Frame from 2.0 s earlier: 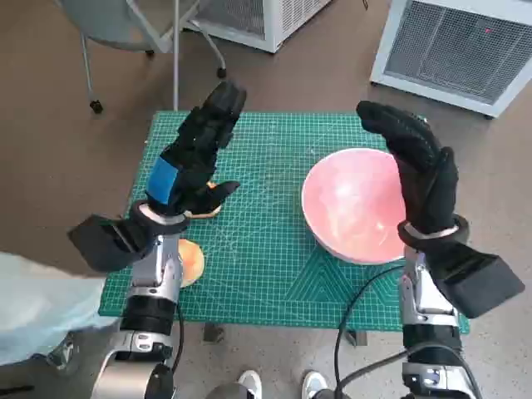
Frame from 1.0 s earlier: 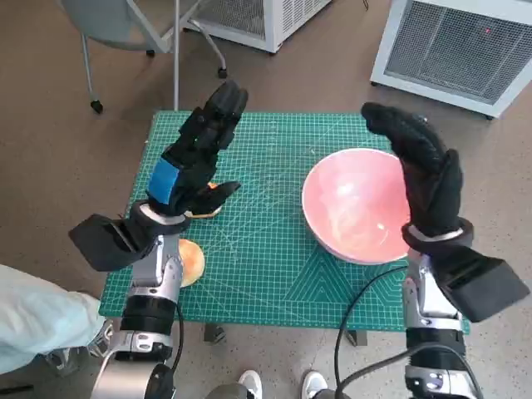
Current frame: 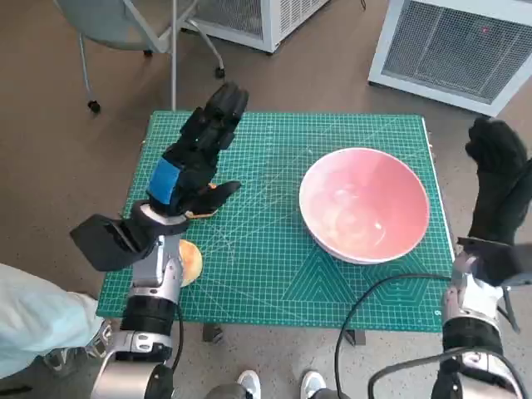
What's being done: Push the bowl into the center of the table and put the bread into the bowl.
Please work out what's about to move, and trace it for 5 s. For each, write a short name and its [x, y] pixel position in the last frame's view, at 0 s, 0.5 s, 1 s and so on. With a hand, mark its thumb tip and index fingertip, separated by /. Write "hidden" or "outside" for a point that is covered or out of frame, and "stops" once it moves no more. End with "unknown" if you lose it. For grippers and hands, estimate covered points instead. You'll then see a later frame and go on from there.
pink bowl: [366, 206] [366, 206] [363, 204] [339, 197] [318, 199] [307, 201] [303, 201] stops
hand on the left: [240, 184]/[244, 93] [241, 184]/[243, 93] [240, 183]/[241, 92] [234, 186]/[234, 96] [227, 195]/[227, 105] [223, 195]/[222, 105] [225, 195]/[223, 105] [230, 194]/[228, 104] [231, 194]/[232, 100] [233, 194]/[237, 96] [224, 190]/[231, 93]
hand on the right: [530, 158]/[482, 121] [505, 161]/[460, 138] [482, 162]/[441, 150] [456, 155]/[415, 143] [435, 145]/[393, 135] [418, 138]/[377, 130] [422, 121]/[377, 112] [436, 106]/[382, 91] [434, 119]/[369, 95] [432, 133]/[356, 100] [430, 144]/[346, 104]

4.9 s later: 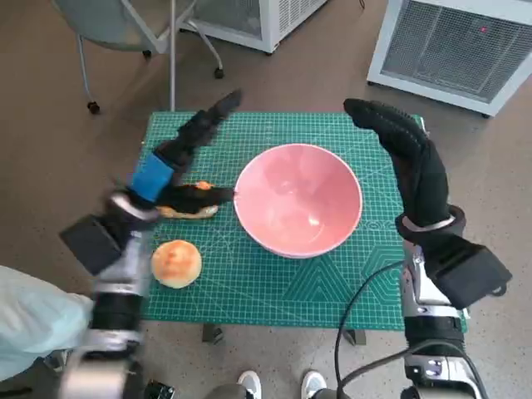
oblong ridged bread: [191, 199] [191, 199] [191, 199] [191, 199] [191, 198] [191, 197] [191, 153] [218, 130] [276, 157] [305, 188] [306, 201]
hand on the left: [234, 194]/[240, 93] [191, 182]/[203, 100] [189, 202]/[208, 136] [195, 212]/[217, 155] [195, 213]/[216, 167] [196, 214]/[214, 180] [200, 173]/[218, 133] [221, 155]/[253, 105] [272, 179]/[313, 137] [297, 206]/[340, 173] [296, 218]/[341, 181]
hand on the right: [430, 144]/[346, 104] [430, 146]/[345, 104] [426, 143]/[341, 105] [423, 144]/[340, 107] [424, 145]/[340, 108] [426, 146]/[341, 110] [426, 145]/[342, 108] [429, 147]/[343, 110] [436, 152]/[348, 114] [442, 157]/[354, 118] [445, 160]/[357, 118]

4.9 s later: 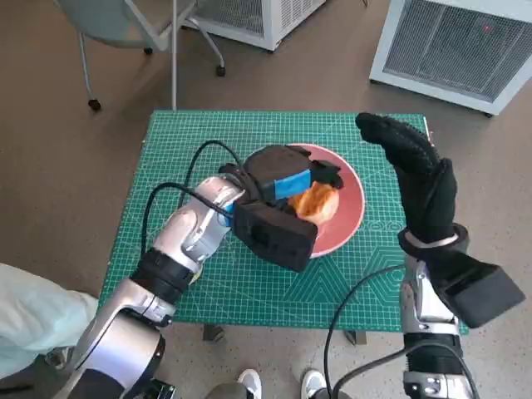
round bread bun: [180, 263] [180, 263] [180, 263] [180, 263] [180, 263] [180, 263] [180, 263] [180, 262] [176, 242] [179, 181] [224, 152]
hand on the left: [298, 217]/[342, 184] [289, 224]/[338, 170] [227, 223]/[276, 146] [172, 238]/[219, 154] [151, 269]/[201, 193] [155, 290]/[206, 222] [169, 291]/[216, 239] [177, 286]/[210, 253] [176, 265]/[205, 234] [183, 208]/[208, 171] [224, 179]/[253, 142]
hand on the right: [446, 160]/[357, 118] [441, 161]/[354, 120] [433, 161]/[348, 120] [428, 160]/[343, 121] [422, 155]/[338, 119] [419, 151]/[336, 119] [420, 152]/[336, 120] [422, 152]/[337, 120] [423, 153]/[338, 120] [428, 154]/[341, 121] [442, 159]/[355, 121]

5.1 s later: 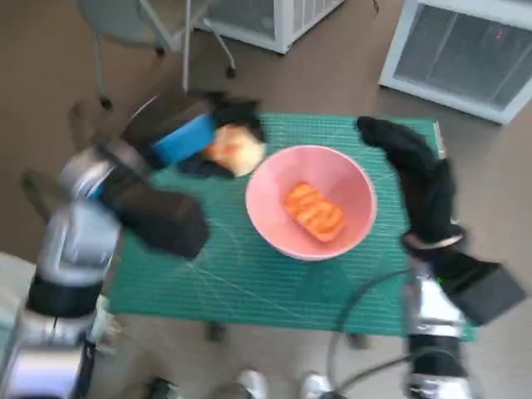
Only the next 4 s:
round bread bun: [234, 148] [266, 160] [297, 173] [315, 182] [325, 193] stops
hand on the left: [234, 175]/[263, 139] [261, 185]/[297, 154] [289, 196]/[330, 169] [299, 208]/[355, 165] [301, 203]/[348, 137] [286, 188]/[316, 94] [270, 171]/[267, 65] [263, 173]/[263, 69] [258, 174]/[260, 72]
hand on the right: [446, 160]/[358, 121] [449, 162]/[360, 122] [452, 164]/[362, 122] [457, 165]/[366, 122] [461, 162]/[370, 118] [467, 156]/[373, 110] [470, 142]/[373, 95] [467, 135]/[370, 87] [465, 131]/[367, 82]

